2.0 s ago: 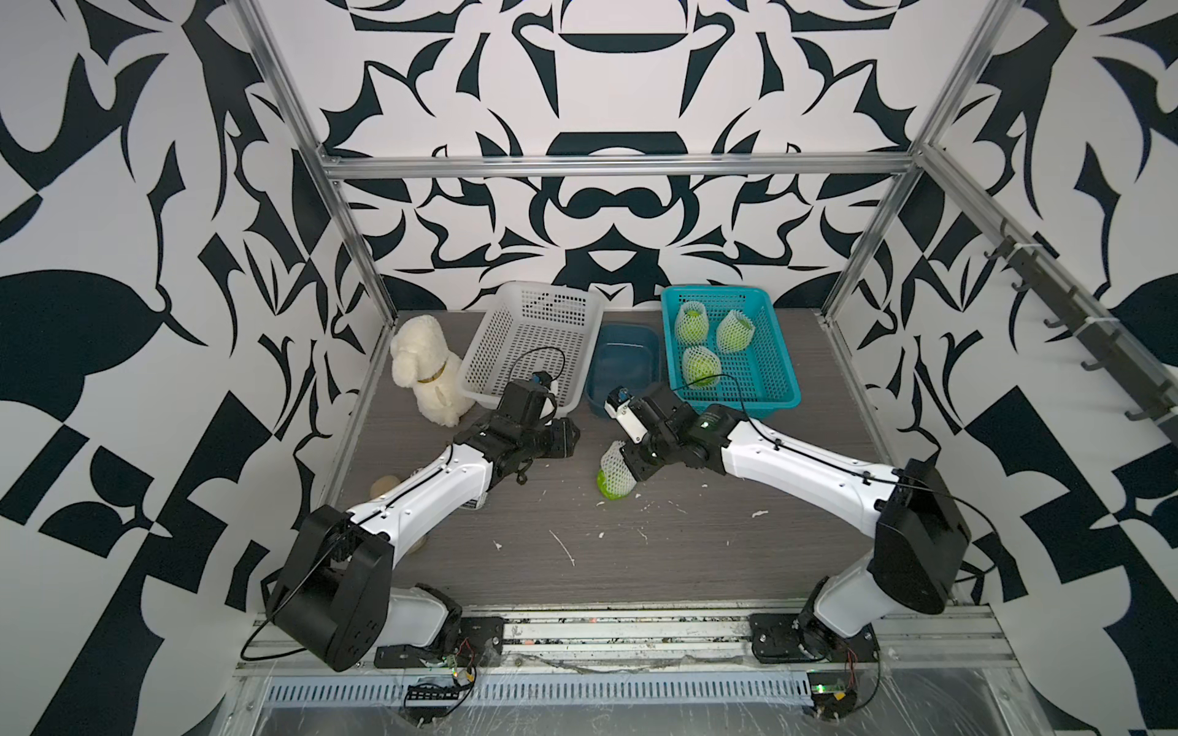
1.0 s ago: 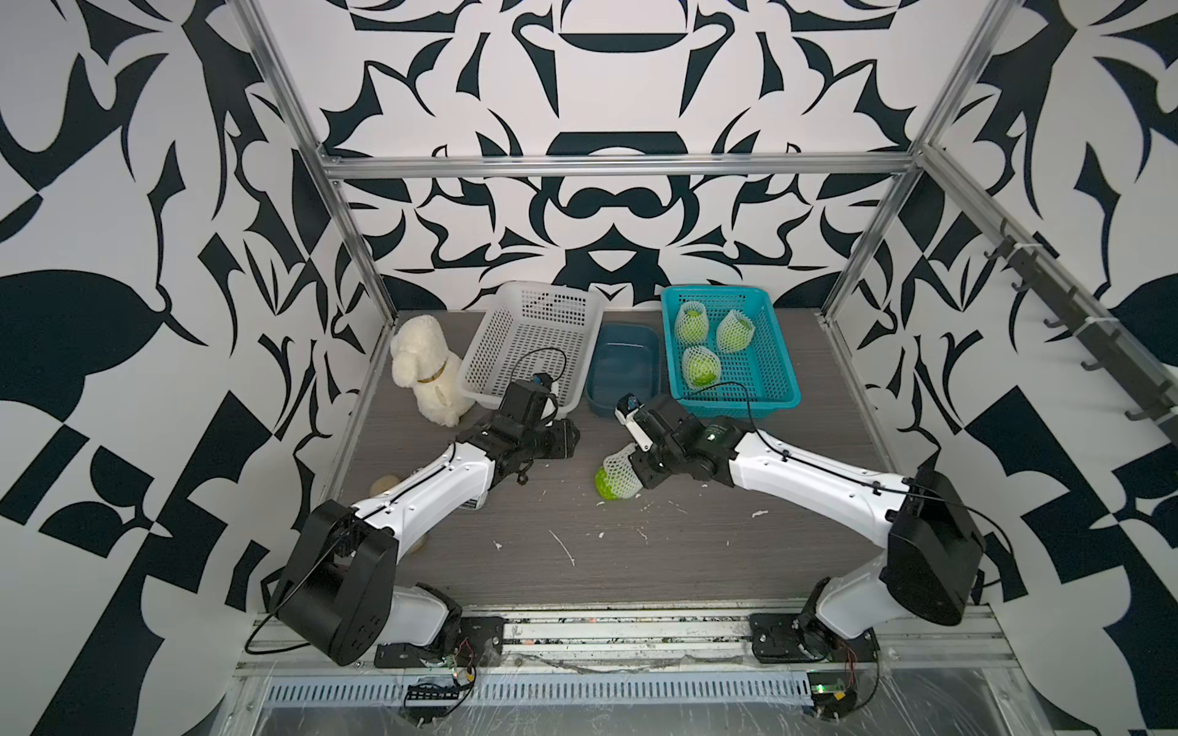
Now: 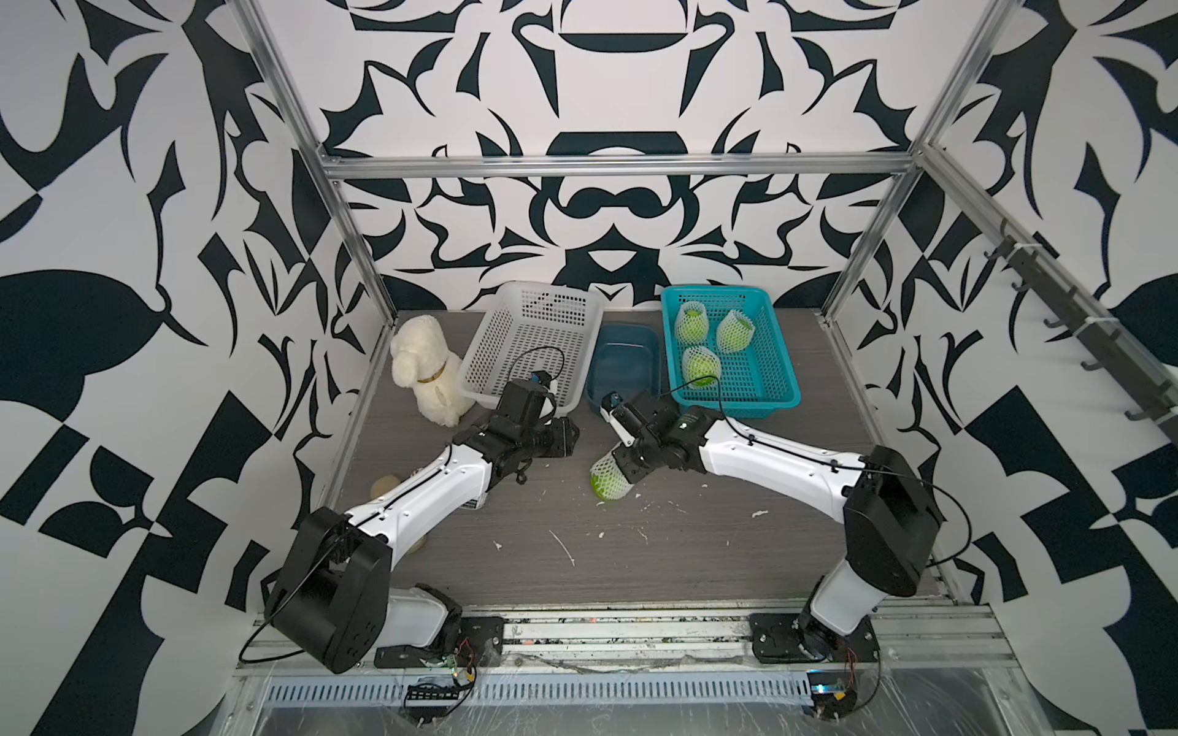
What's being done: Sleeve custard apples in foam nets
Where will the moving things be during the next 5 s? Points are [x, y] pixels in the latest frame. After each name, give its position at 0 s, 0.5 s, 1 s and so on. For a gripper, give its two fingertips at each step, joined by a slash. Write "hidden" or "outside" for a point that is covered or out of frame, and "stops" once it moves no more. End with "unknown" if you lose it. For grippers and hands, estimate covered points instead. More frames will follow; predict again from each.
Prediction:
robot's left gripper: [557, 433]/[578, 433] [557, 433]/[578, 433] [557, 433]/[578, 433] [557, 433]/[578, 433] [557, 433]/[578, 433] [566, 441]/[587, 442] [593, 456]/[613, 460] [618, 457]/[639, 466] [611, 460]/[632, 469] [585, 472]/[606, 479] [574, 466]/[597, 471]
robot's right gripper: [619, 458]/[620, 458] [631, 454]/[631, 453] [632, 454]/[632, 454] [612, 463]/[613, 463] [600, 476]/[610, 468] [589, 471]/[610, 456] [621, 444]/[639, 436] [643, 463]/[661, 457] [640, 471]/[656, 465] [630, 473]/[644, 468] [615, 470]/[643, 458]

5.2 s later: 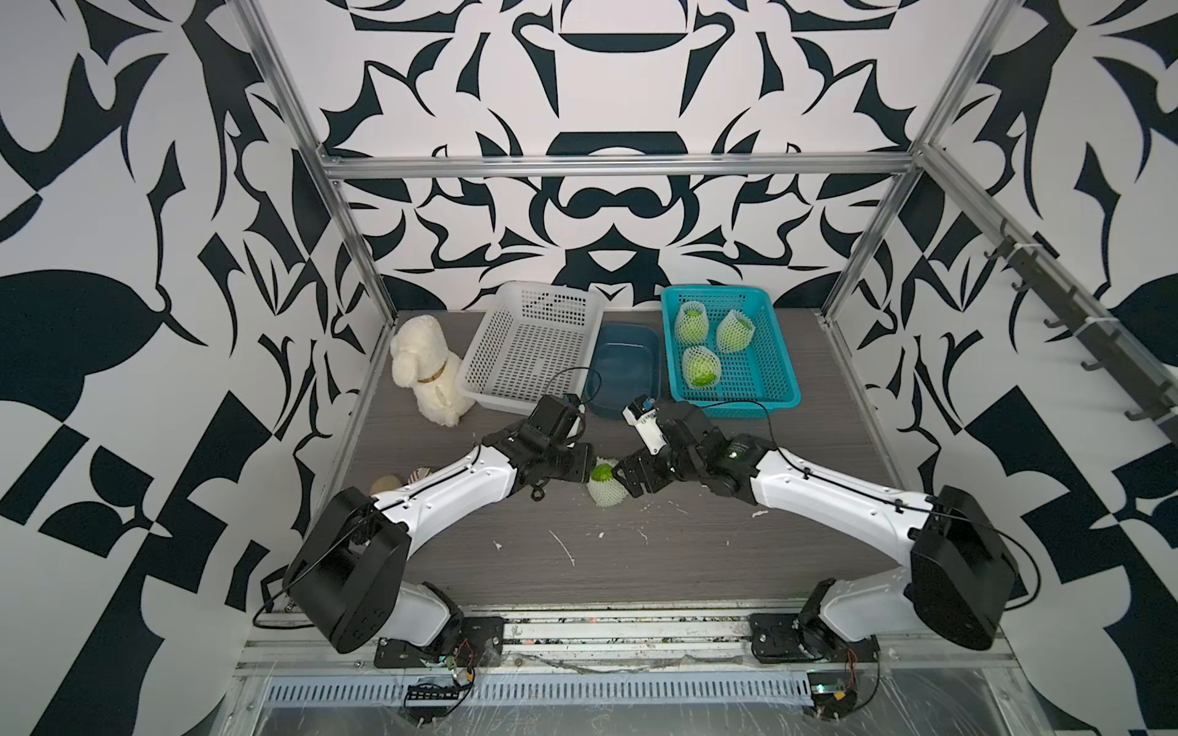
robot's left gripper: [570, 459]/[594, 462] [560, 439]/[585, 440] [557, 430]/[581, 428] [557, 433]/[580, 431] [558, 433]/[581, 431] [557, 432]/[581, 429] [555, 431]/[579, 429] [551, 428]/[575, 425] stops
robot's right gripper: [608, 473]/[641, 453] [592, 497]/[628, 468] [592, 493]/[622, 469] [588, 499]/[623, 472] [589, 485]/[626, 460] [590, 493]/[620, 472] [577, 490]/[612, 468] [576, 484]/[613, 461] [581, 476]/[616, 455] [580, 482]/[613, 463] [571, 484]/[609, 462]

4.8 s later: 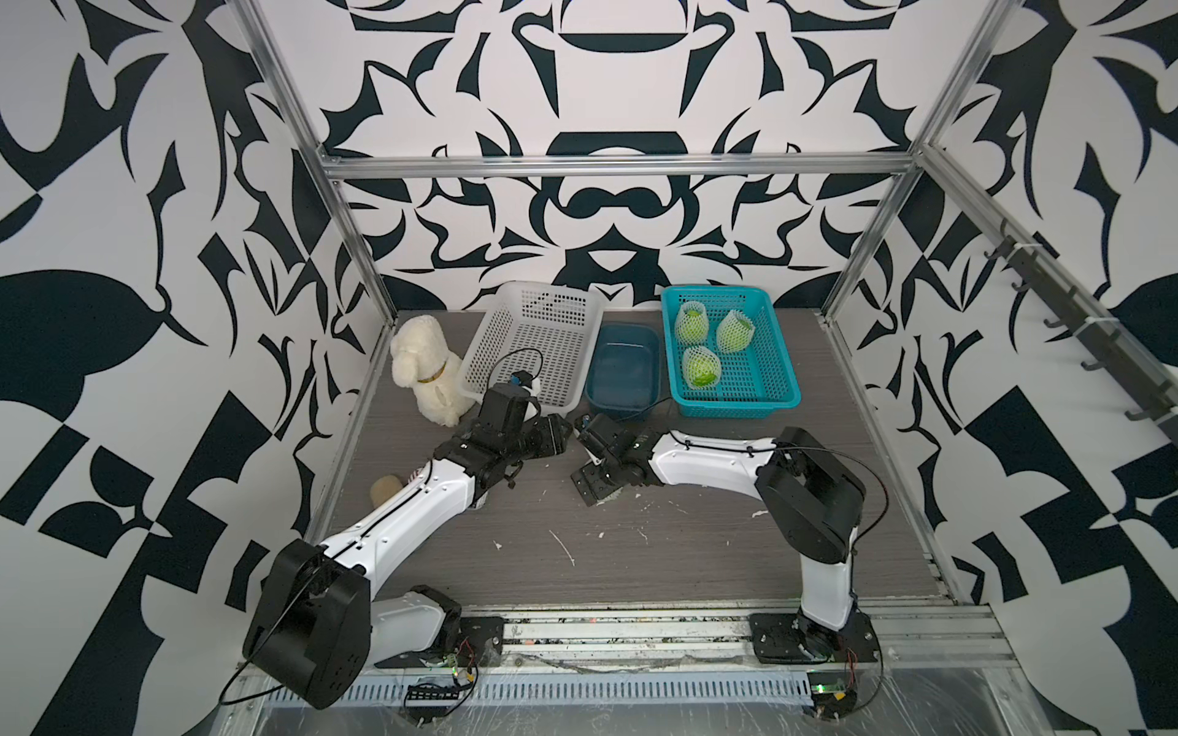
green custard apple: hidden [606, 478] [604, 478] [604, 476] [602, 474] [599, 472] [598, 471] [607, 455] [629, 416] [645, 382] [648, 377]
white foam net: [604, 480] [606, 478] [604, 478] [604, 476] [602, 474] [599, 472] [598, 471] [607, 455] [629, 416] [645, 382] [648, 377]
robot's right gripper: [574, 487]/[609, 466] [571, 469]/[610, 447] [593, 489]/[632, 468] [586, 491]/[622, 470] [580, 487]/[615, 466] [578, 486]/[611, 467] [576, 488]/[611, 467] [581, 480]/[611, 465] [605, 436]/[631, 434] [631, 380]/[649, 383] [634, 379]/[650, 381]

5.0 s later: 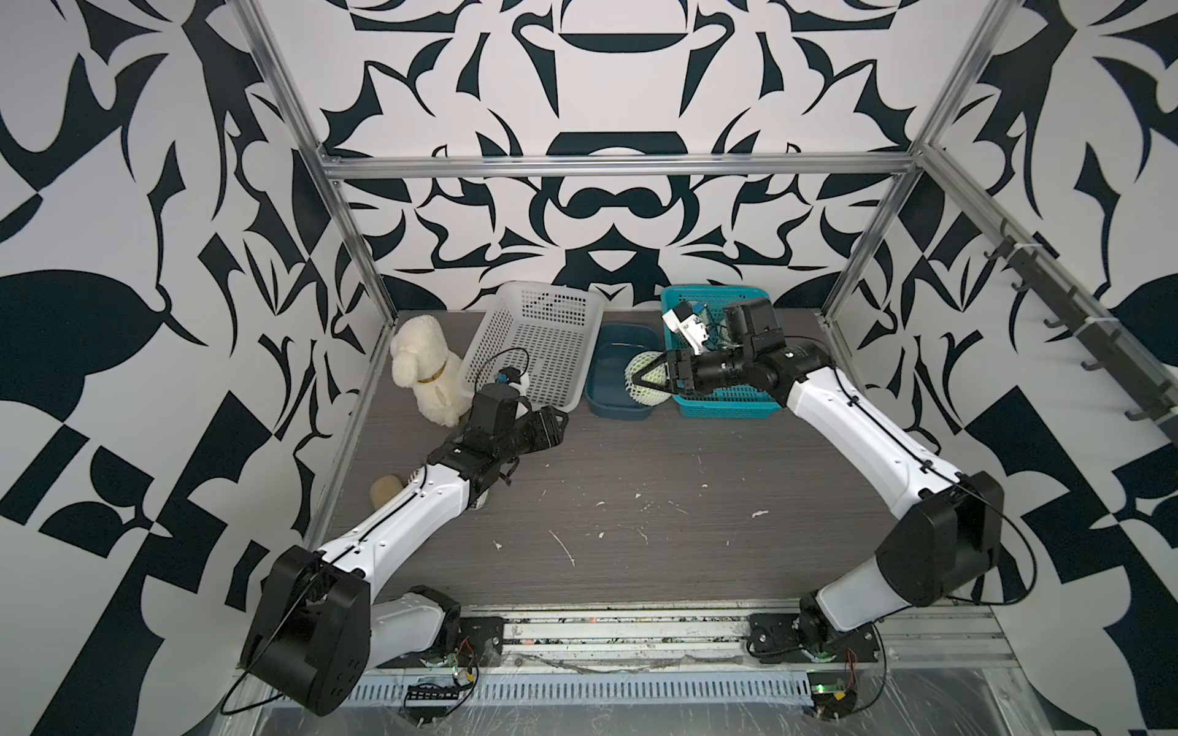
green custard apple: [648, 377] [648, 377] [648, 377] [648, 377] [686, 364] [727, 357] [745, 357] [736, 368] stops
white foam net: [648, 377] [648, 377] [648, 377] [648, 377] [686, 364] [727, 357] [745, 357] [736, 368] stops
robot's right gripper: [634, 379]/[650, 381] [634, 379]/[649, 381] [634, 379]/[648, 381] [634, 379]/[648, 380] [664, 359]/[686, 362] [725, 354]/[755, 361] [731, 352]/[762, 356] [723, 364]/[753, 368] stops

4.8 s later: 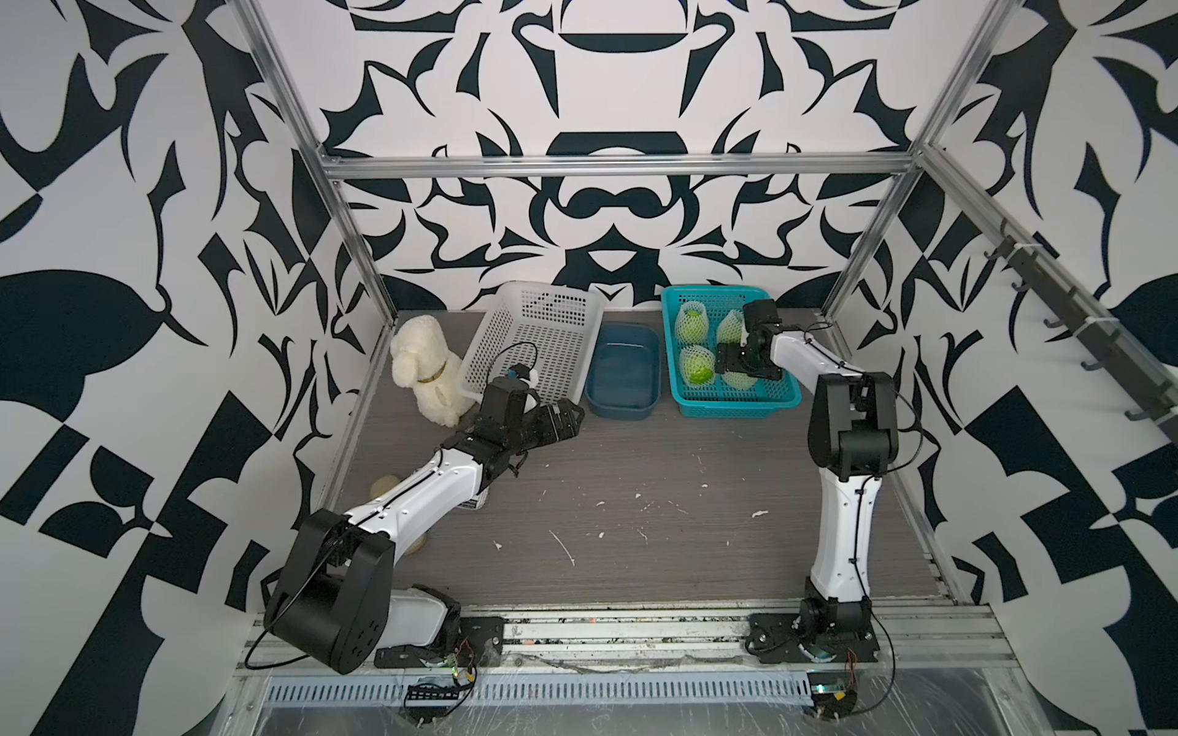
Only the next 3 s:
robot's left gripper: [544, 423]/[582, 412] [545, 422]/[583, 411] [545, 422]/[583, 411] [527, 412]/[568, 402] [435, 406]/[481, 388] [414, 420]/[462, 404] [410, 433]/[457, 419]
robot's right gripper: [720, 364]/[759, 369] [722, 362]/[762, 367] [726, 350]/[767, 354] [742, 326]/[788, 332] [777, 408]/[829, 419] [765, 443]/[813, 452] [750, 430]/[796, 434]

